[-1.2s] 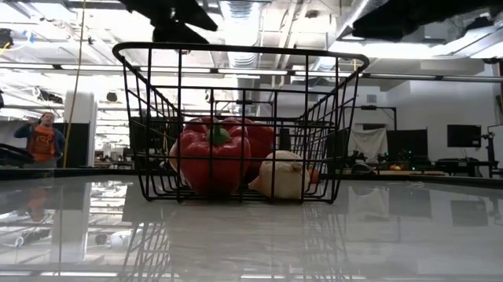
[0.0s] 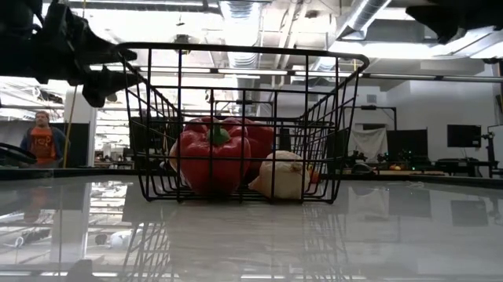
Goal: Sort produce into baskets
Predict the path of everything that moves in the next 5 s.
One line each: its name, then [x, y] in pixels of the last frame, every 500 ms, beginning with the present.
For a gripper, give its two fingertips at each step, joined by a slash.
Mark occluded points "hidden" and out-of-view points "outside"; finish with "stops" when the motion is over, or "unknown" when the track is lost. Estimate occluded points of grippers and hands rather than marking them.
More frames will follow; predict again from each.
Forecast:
robot's left gripper: [142, 79]/[136, 59] [139, 86]/[141, 75] [136, 89]/[141, 79] [136, 96]/[140, 89] stops
robot's right gripper: outside/[404, 14] outside/[405, 18] [417, 5]/[404, 22] [409, 26]/[394, 43] [401, 79]/[389, 96] stops

